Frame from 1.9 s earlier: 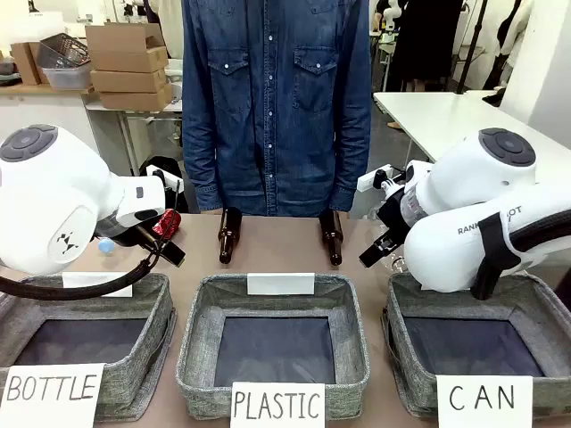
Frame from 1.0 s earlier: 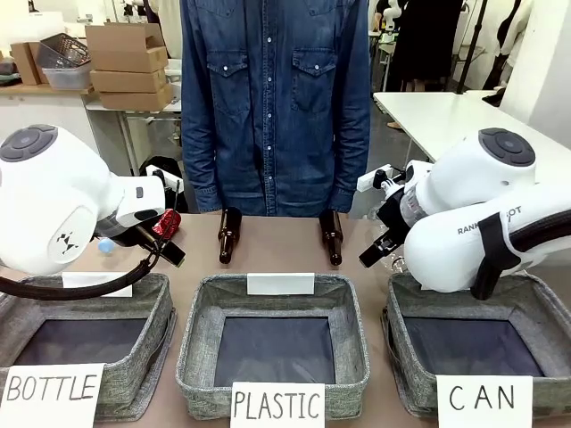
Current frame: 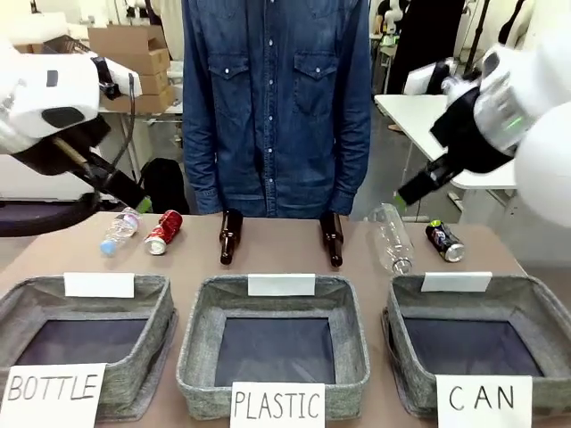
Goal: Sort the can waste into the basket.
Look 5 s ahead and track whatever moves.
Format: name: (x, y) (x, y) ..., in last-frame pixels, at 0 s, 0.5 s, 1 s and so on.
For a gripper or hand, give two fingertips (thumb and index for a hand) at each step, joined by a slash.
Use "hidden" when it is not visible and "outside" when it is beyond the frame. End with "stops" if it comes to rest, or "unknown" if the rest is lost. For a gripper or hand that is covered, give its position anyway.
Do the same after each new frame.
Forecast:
brown glass bottle: (229, 235) (229, 235) (229, 235) (229, 235) (230, 234) (236, 213) (258, 110) (214, 130) (114, 276) (78, 335) (76, 334)
hand on the left: (220, 224)/(213, 238) (219, 223)/(211, 237) (218, 223)/(211, 237) (222, 214)/(213, 228) (242, 205)/(229, 215) (248, 205)/(237, 212) (250, 111)/(271, 112) (207, 128)/(222, 135) (129, 260)/(112, 283) (98, 314)/(95, 343) (141, 278)/(137, 301)
hand on the right: (332, 224)/(338, 238) (330, 223)/(336, 237) (330, 223)/(336, 237) (331, 223)/(337, 237) (332, 223)/(338, 237) (334, 223)/(340, 237) (334, 224)/(340, 238) (334, 223)/(341, 238) (334, 220)/(341, 232) (331, 213)/(340, 219) (324, 214)/(332, 223)
robot's left gripper: (143, 207)/(104, 182) (146, 203)/(108, 178) (74, 149)/(78, 157) (46, 65)/(74, 103) (26, 67)/(60, 107) (30, 68)/(63, 108) stops
robot's right gripper: (436, 176)/(400, 198) (438, 172)/(401, 191) (475, 175)/(461, 147) (520, 148)/(516, 100) (515, 154)/(515, 103) (526, 169)/(498, 135) outside/(522, 173) (563, 190)/(513, 169) (516, 209)/(474, 203) (474, 223)/(440, 220) (464, 236)/(432, 233)

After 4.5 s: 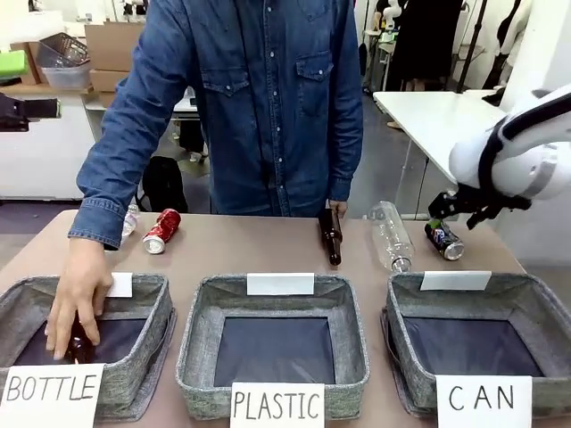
black soda can: (444, 239) (444, 239) (444, 239) (450, 233) (465, 219) (480, 204) (537, 210) (546, 265) (558, 274) (526, 295) (495, 317)
large clear plastic bottle: (391, 237) (391, 237) (391, 237) (391, 237) (391, 237) (391, 237) (391, 237) (391, 237) (378, 210) (336, 227) (294, 245)
hand on the left: (98, 314)/(95, 343) (141, 278)/(137, 301) (185, 242)/(179, 260) (213, 220)/(207, 235) (220, 220)/(214, 235) (227, 220)/(220, 235) (229, 219)/(222, 235) (227, 219)/(220, 235) (226, 219)/(219, 235) stops
hand on the right: (331, 213)/(340, 219) (324, 214)/(332, 223) (317, 215)/(323, 226) (315, 217)/(321, 230) (322, 220)/(328, 233) (328, 223)/(335, 236) (325, 207)/(333, 214) (367, 202)/(393, 209) (355, 193)/(392, 202) (320, 206)/(350, 222) (284, 220)/(308, 242)
robot's right gripper: (474, 223)/(440, 220) (464, 236)/(432, 233) (458, 240)/(436, 238) (453, 241)/(440, 239) (453, 240)/(440, 239) (485, 207)/(470, 205) (542, 212)/(523, 209) (558, 269)/(546, 273) outside/(565, 288) outside/(564, 287) outside/(561, 284)

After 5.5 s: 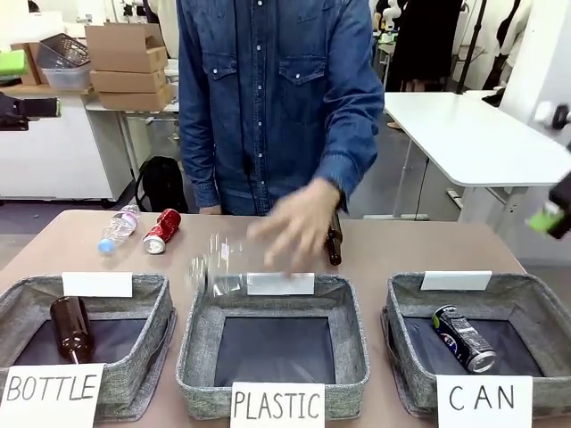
large clear plastic bottle: (252, 263) (266, 321) (271, 342) stops
small blue-capped plastic bottle: (120, 229) (120, 229) (120, 229) (120, 229) (120, 229) (120, 229) (120, 229) (120, 229) (112, 215) (180, 123) (235, 64)
hand on the left: (220, 218)/(213, 233) (218, 216)/(211, 231) (215, 219)/(208, 233) (207, 222)/(199, 236) (202, 222)/(194, 236) (212, 218)/(205, 233) (211, 182)/(206, 195) (151, 217)/(128, 221) (132, 214)/(100, 216) (180, 122)/(187, 122) (219, 60)/(256, 64)
hand on the right: (249, 234)/(266, 262) (266, 257)/(272, 280) (298, 236)/(304, 248) (314, 215)/(321, 224) (304, 217)/(310, 229) (313, 220)/(319, 233) outside outside outside outside outside
robot's left gripper: (29, 68)/(62, 107) (29, 68)/(62, 107) (29, 68)/(62, 107) (29, 68)/(62, 107) (29, 68)/(62, 107) (29, 68)/(62, 107) (44, 120)/(53, 147) (42, 130)/(33, 151) outside outside (15, 115)/(13, 140)
robot's right gripper: (555, 237)/(536, 231) (526, 162)/(519, 110) (514, 153)/(510, 96) (520, 155)/(515, 99) stops

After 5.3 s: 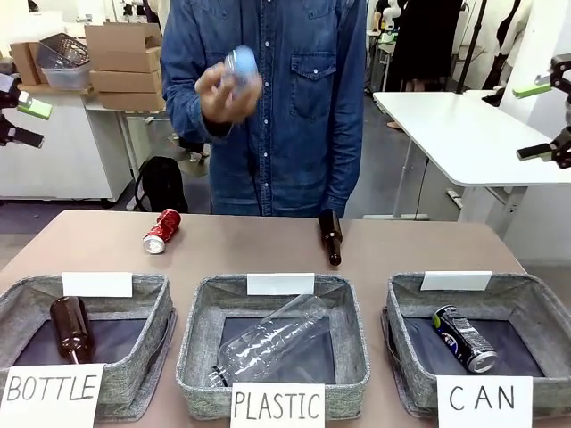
red soda can: (162, 231) (162, 231) (162, 231) (162, 231) (162, 231) (162, 231) (162, 231) (162, 231) (162, 231) (160, 230) (150, 225)
brown glass bottle: (331, 235) (331, 235) (331, 235) (331, 235) (331, 235) (331, 235) (331, 235) (325, 227) (310, 207) (272, 38) (269, 44)
large clear plastic bottle: (271, 341) (271, 341) (283, 344) stops
small blue-capped plastic bottle: (237, 74) (220, 294) (224, 349) stops
hand on the left: (222, 67)/(259, 79) (241, 272)/(210, 312) (258, 326)/(222, 356) (250, 197)/(235, 204) (213, 218)/(207, 232) (217, 218)/(211, 232) (221, 218)/(215, 233) (225, 218)/(218, 233) (227, 219)/(219, 235) (226, 219)/(219, 235) (244, 44)/(257, 84)
hand on the right: outside outside (331, 215)/(338, 223) (329, 220)/(336, 232) (312, 217)/(319, 229) (319, 209)/(326, 219) (327, 202)/(333, 209) (322, 197)/(334, 206) (300, 196)/(325, 216) (289, 50)/(254, 49) (285, 53)/(252, 56)
robot's left gripper: (52, 119)/(45, 144) outside (10, 104)/(10, 131) (107, 155)/(89, 172) (135, 201)/(111, 210) (163, 210)/(138, 219) (166, 210)/(137, 218) (167, 227)/(135, 231) (168, 239)/(151, 241) (168, 238)/(153, 239) (159, 233)/(144, 235)

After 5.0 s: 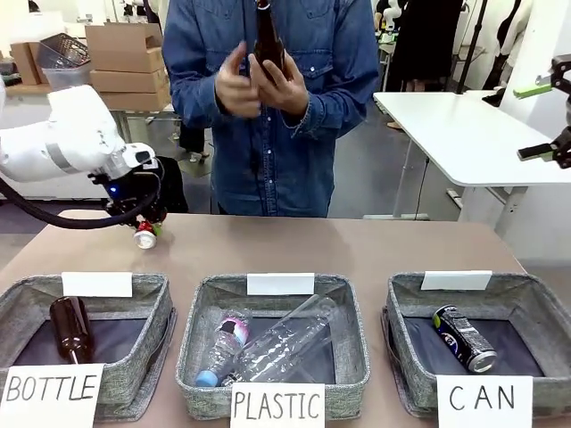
red soda can: (150, 225) (93, 217) (50, 202) (43, 202) hidden hidden (0, 144) (209, 161) (335, 234) (389, 254) (434, 258)
brown glass bottle: (72, 333) (72, 333) (72, 333) (72, 333) (64, 338) (62, 340) (66, 338) stops
brown glass bottle: (269, 44) (259, 36) (216, 52) (124, 271) (116, 333) stops
hand on the left: (244, 44)/(257, 84) (263, 38)/(277, 55) (232, 49)/(226, 69) (147, 254)/(107, 272) (137, 326)/(95, 343) (195, 204)/(181, 217) (210, 209)/(204, 223) (208, 220)/(201, 234) (211, 220)/(204, 235) (216, 220)/(209, 235) (222, 220)/(214, 235)
hand on the right: (285, 53)/(252, 56) (297, 108)/(271, 116) (325, 196)/(325, 203) (327, 215)/(334, 220) (325, 215)/(333, 219) (323, 217)/(330, 224) (312, 216)/(319, 221) (309, 216)/(316, 221) outside outside outside
robot's left gripper: (159, 233)/(144, 235) (107, 221)/(93, 222) (51, 215)/(41, 212) (62, 230)/(53, 227) outside outside outside (213, 172)/(207, 151) (348, 279)/(346, 251) (337, 252)/(334, 225) (417, 253)/(413, 231)
robot's right gripper: (520, 154)/(515, 98) (520, 153)/(515, 98) (520, 153)/(515, 98) (520, 154)/(515, 98) (520, 154)/(515, 98) (520, 154)/(515, 98) (520, 154)/(515, 98) (522, 154)/(517, 99) outside outside outside

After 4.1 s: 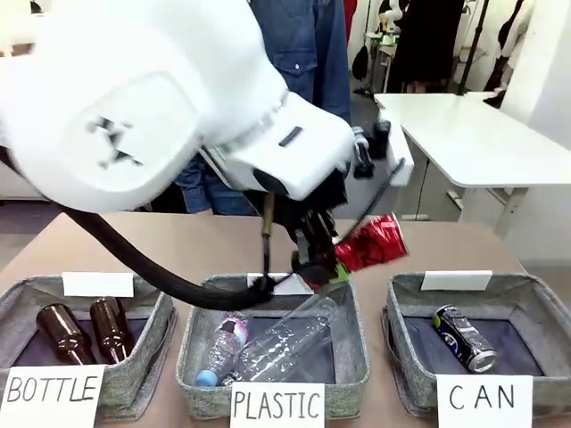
red soda can: (353, 251) (398, 255) (443, 258) (480, 262) (469, 305) (462, 356) (470, 367) stops
hand on the left: (212, 220)/(205, 235) (217, 220)/(210, 235) (223, 220)/(215, 235) stops
robot's left gripper: (348, 278)/(346, 250) (340, 250)/(337, 223) (433, 259)/(428, 237) (475, 277)/(469, 257) (479, 280)/(469, 248) (475, 265)/(460, 223) (377, 199)/(354, 174) (209, 181)/(191, 178) (104, 135)/(114, 169) (87, 144)/(105, 178) (87, 138)/(104, 173)
robot's right gripper: outside outside outside outside outside outside (566, 194)/(547, 142) (479, 197)/(455, 152) (415, 168)/(403, 110) (414, 159)/(404, 100) (413, 161)/(403, 102)

